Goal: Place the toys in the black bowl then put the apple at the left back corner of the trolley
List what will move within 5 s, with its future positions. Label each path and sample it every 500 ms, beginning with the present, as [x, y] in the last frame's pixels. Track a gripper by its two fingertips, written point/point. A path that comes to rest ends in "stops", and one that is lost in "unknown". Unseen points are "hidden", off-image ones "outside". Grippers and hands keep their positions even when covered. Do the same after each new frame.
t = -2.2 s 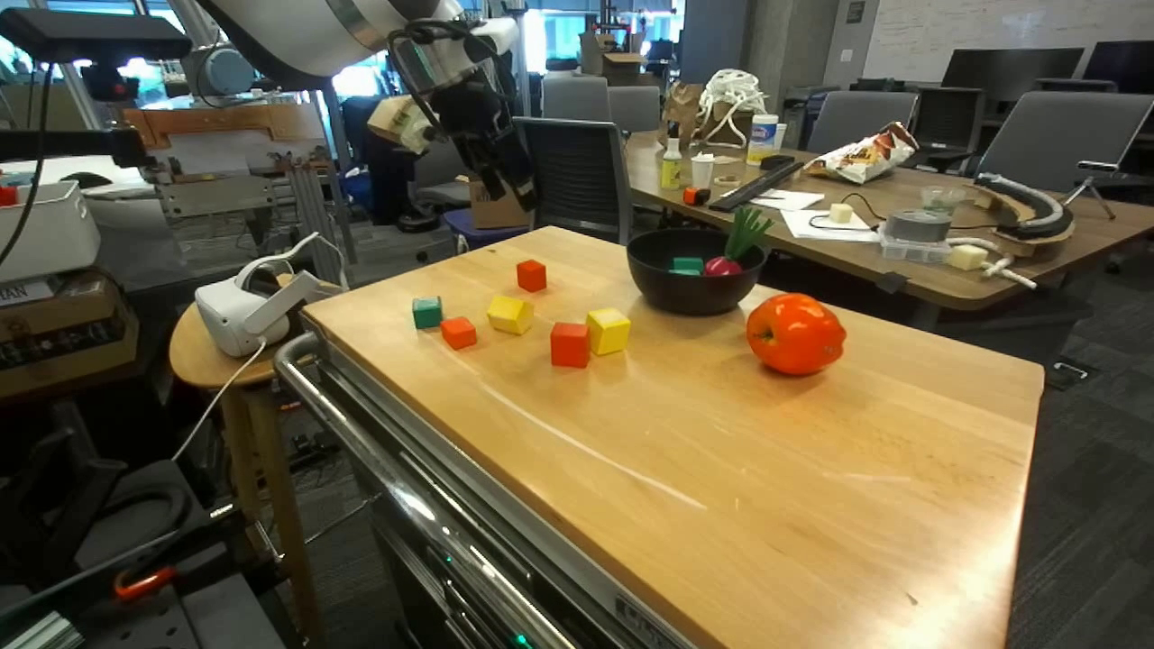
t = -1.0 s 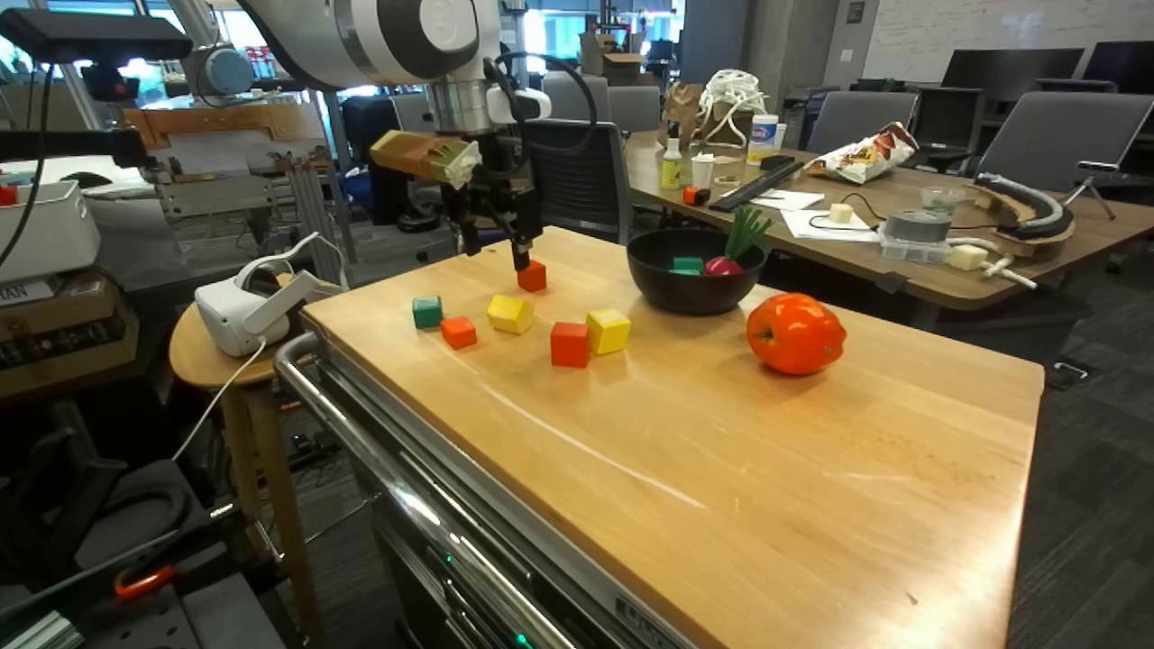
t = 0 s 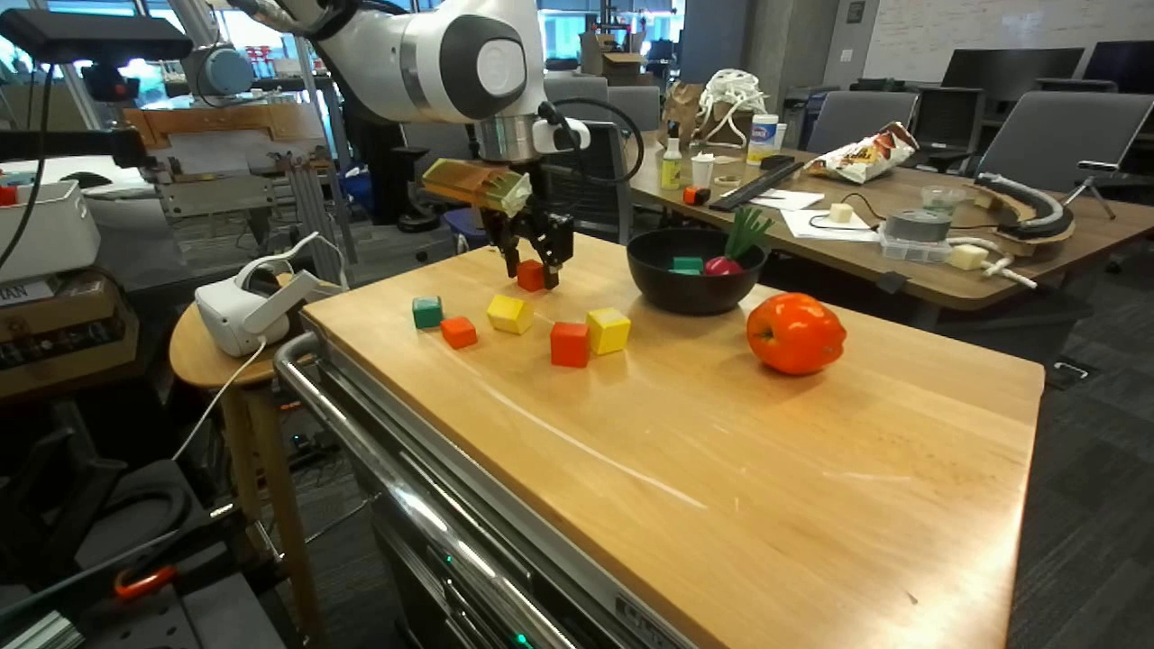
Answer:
red block: [532, 276] [562, 253] [651, 191] [707, 177] [664, 242] hidden hidden hidden hidden hidden hidden
yellow angled block: [510, 314] [510, 314] [510, 314] [510, 314] [510, 314] [510, 314] [510, 314] [510, 314] [510, 314] [509, 314] [532, 277]
gripper: [551, 287]/[515, 276] [571, 270]/[551, 265] [679, 164]/[655, 164] [753, 165]/[730, 169] [680, 239]/[665, 236] [689, 221]/[653, 218] [587, 196]/[540, 188] [548, 260]/[499, 243] [539, 296]/[483, 283] [522, 328]/[472, 310] [518, 324]/[492, 313]

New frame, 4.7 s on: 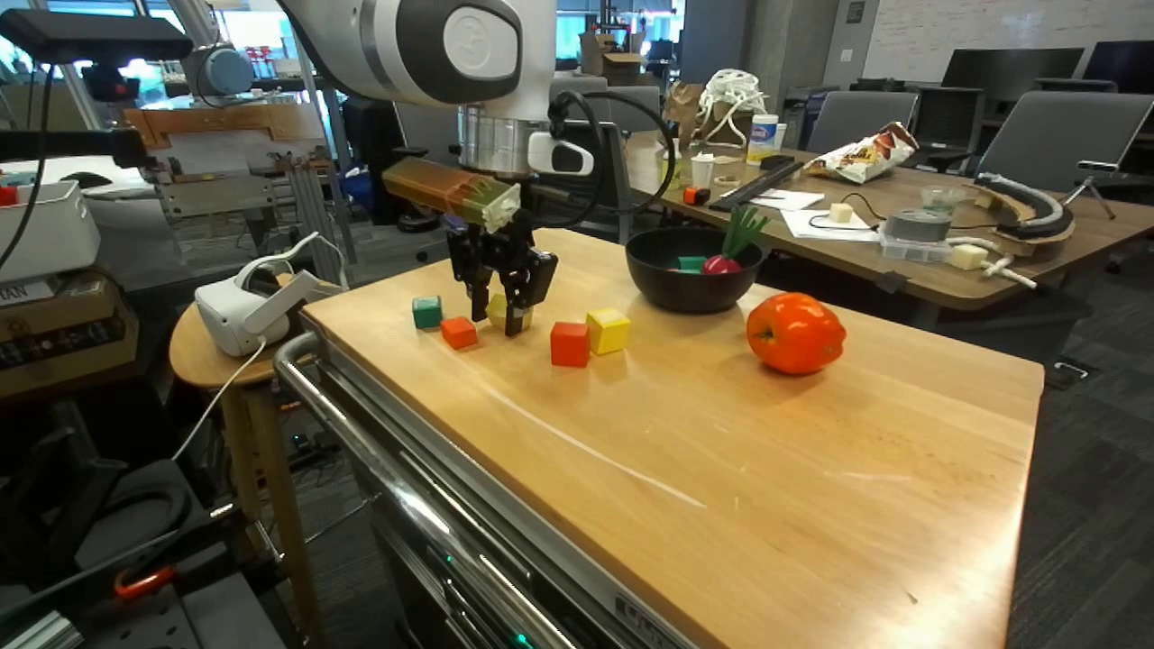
yellow angled block: [508, 314] [552, 245] [636, 155] [678, 186] [692, 222] [701, 254] stops
yellow cube: [608, 330] [608, 330] [608, 330] [608, 330] [608, 330] [608, 330] [608, 330] [608, 330] [607, 330] [606, 330] [618, 295]
gripper: [513, 334]/[479, 321] [548, 282]/[521, 274] [649, 161]/[620, 164] [690, 208]/[663, 208] [696, 223]/[657, 217] [647, 205]/[600, 195] [594, 256]/[552, 240] [602, 279]/[570, 258] [633, 324]/[605, 293] [620, 351]/[600, 322] [630, 345]/[614, 326]

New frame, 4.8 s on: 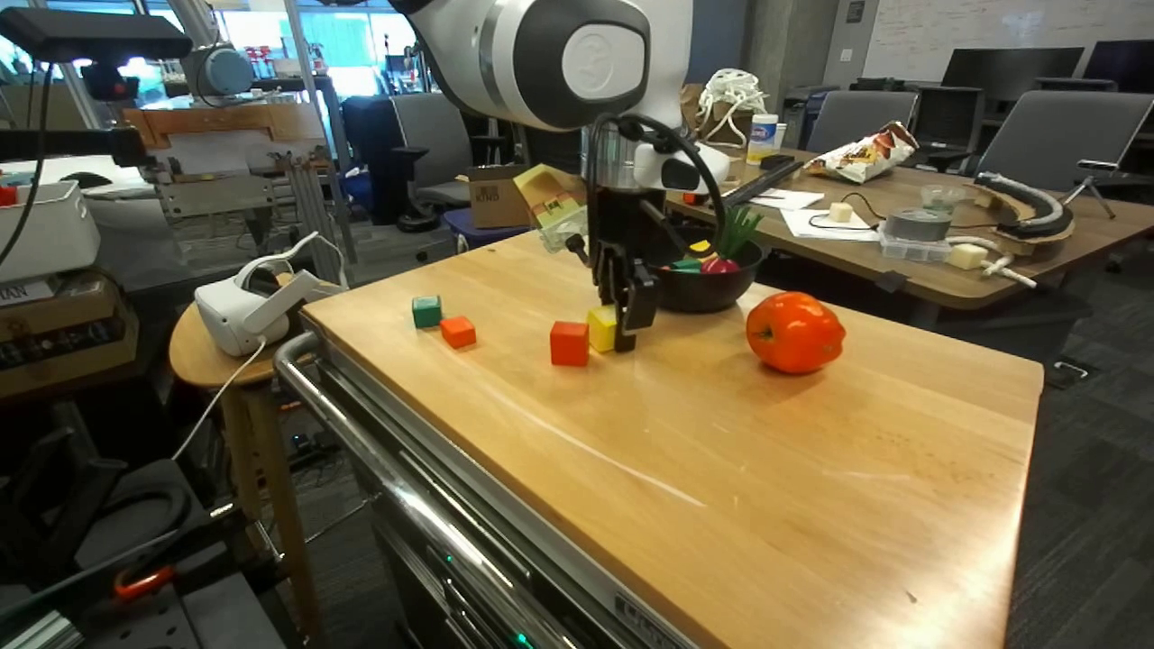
yellow cube: [608, 328] [635, 245] [645, 209] [653, 228] [657, 261] stops
gripper: [624, 351]/[610, 331] [660, 273]/[639, 259] [679, 163]/[654, 159] [672, 243]/[645, 234] [678, 225]/[623, 222] [584, 291]/[533, 263] [518, 354]/[484, 310] [547, 352]/[514, 312] [595, 364]/[577, 339] [601, 351]/[600, 351] [618, 386]/[604, 364]

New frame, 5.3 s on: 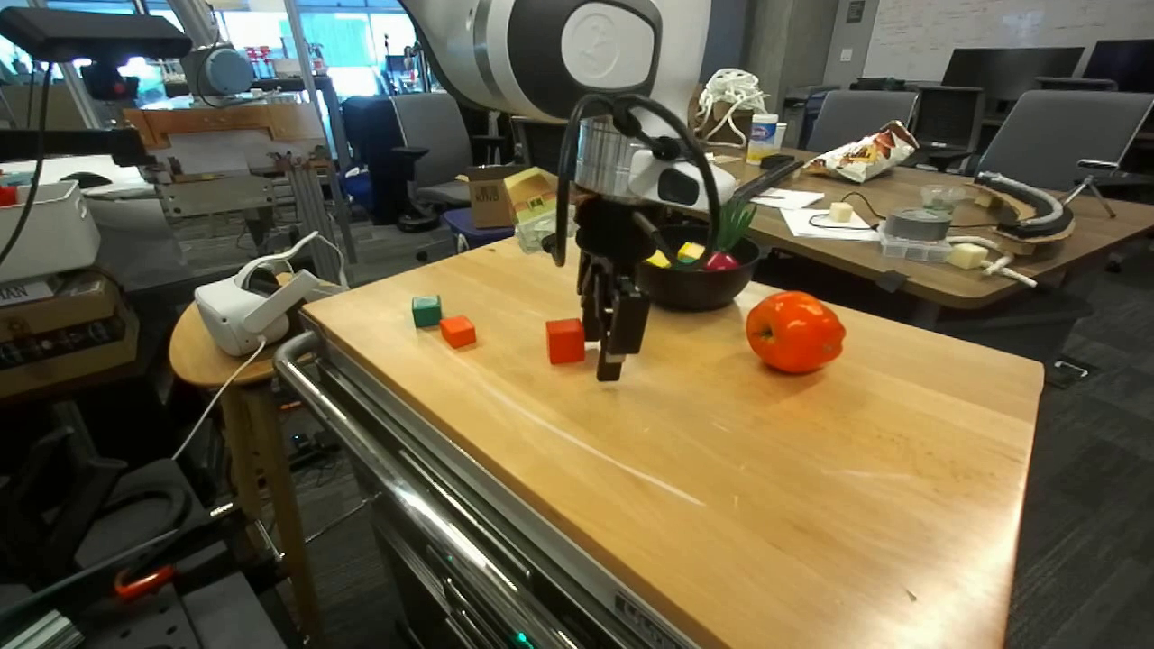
red cube: [564, 341] [563, 339] [563, 337] [596, 304] [663, 178] [679, 190] [665, 246] stops
gripper: [607, 381]/[588, 346] [573, 356]/[560, 314] [568, 360]/[561, 342] [603, 330]/[595, 317] [685, 182]/[670, 177] [696, 196]/[681, 192] [689, 231]/[661, 221] [652, 219]/[601, 206] [558, 296]/[510, 265] [537, 316]/[491, 284] [507, 332]/[461, 306]

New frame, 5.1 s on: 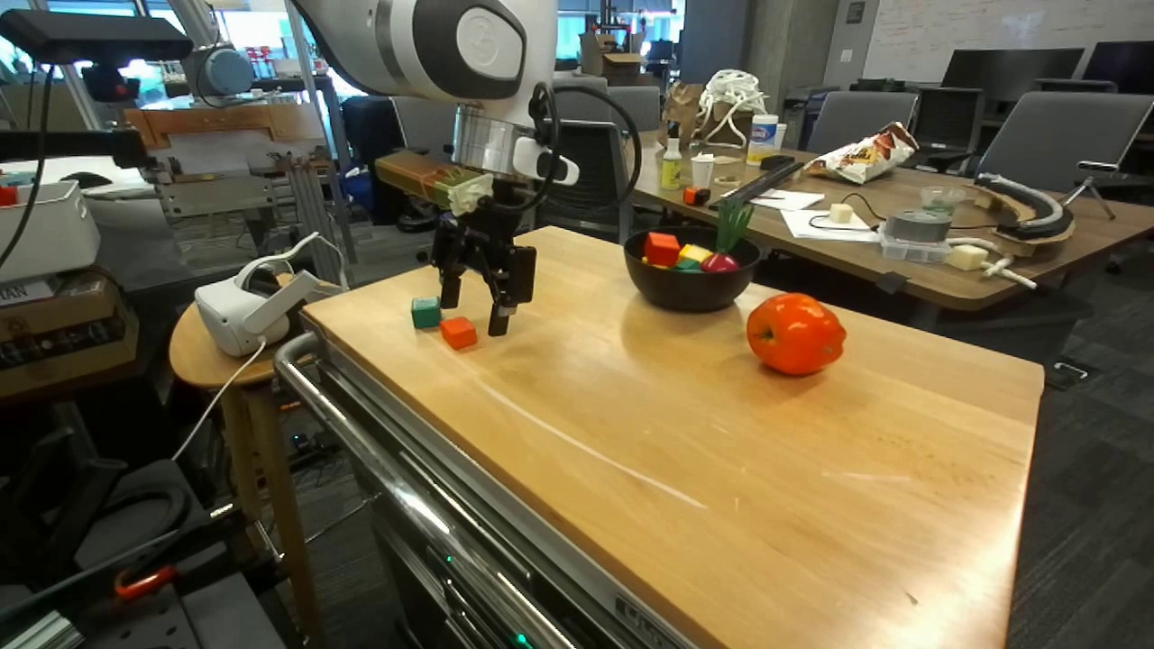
small orange block: [458, 332] [458, 332] [469, 324] [552, 234] [646, 131] [673, 174] [690, 240] [692, 250] stops
gripper: [496, 335]/[451, 311] [473, 354]/[433, 331] [470, 344]/[449, 332] [546, 256]/[524, 250] [664, 127]/[635, 133] [726, 198]/[698, 203] [704, 237]/[671, 236] [643, 166]/[576, 175] [546, 188]/[474, 178] [508, 219]/[437, 209] [428, 278]/[361, 280]

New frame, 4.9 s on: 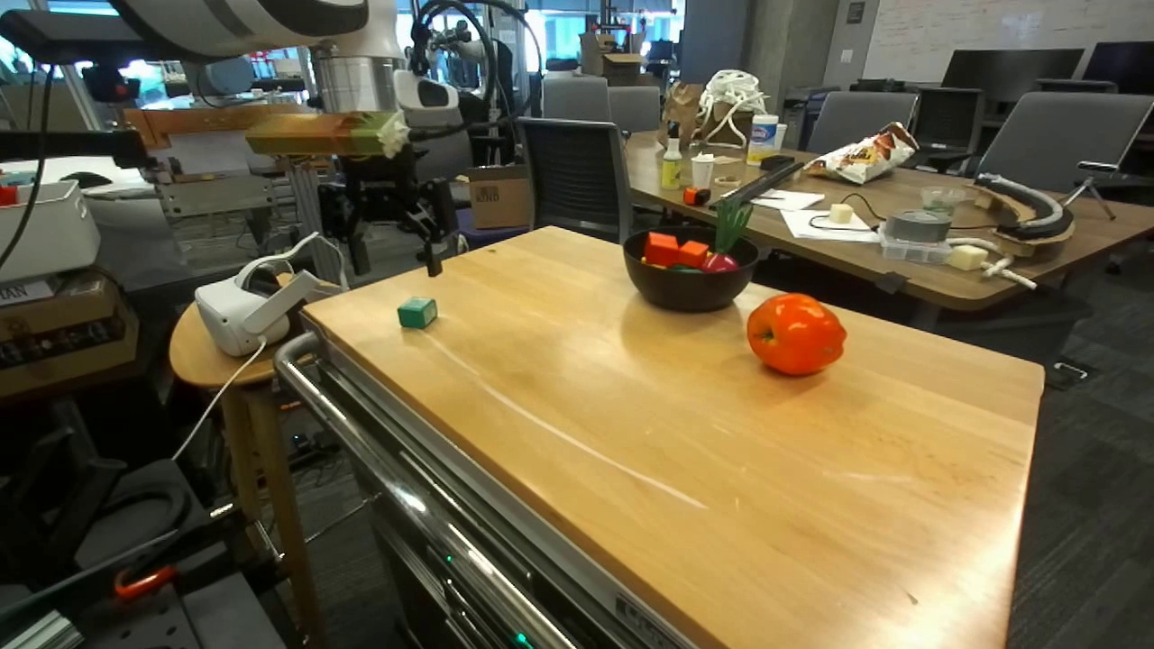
green block: [416, 312] [416, 312] [442, 291] [470, 269] [528, 228] [667, 138] [676, 187] [676, 246] [676, 258] stops
gripper: [435, 273]/[368, 273] [419, 293]/[357, 295] [433, 316]/[387, 317] [434, 313]/[411, 313] [556, 214]/[531, 222] [694, 127]/[664, 142] [703, 215]/[675, 221] [698, 252]/[659, 257] [658, 161]/[578, 165] [654, 146]/[568, 147] [743, 127]/[641, 128]

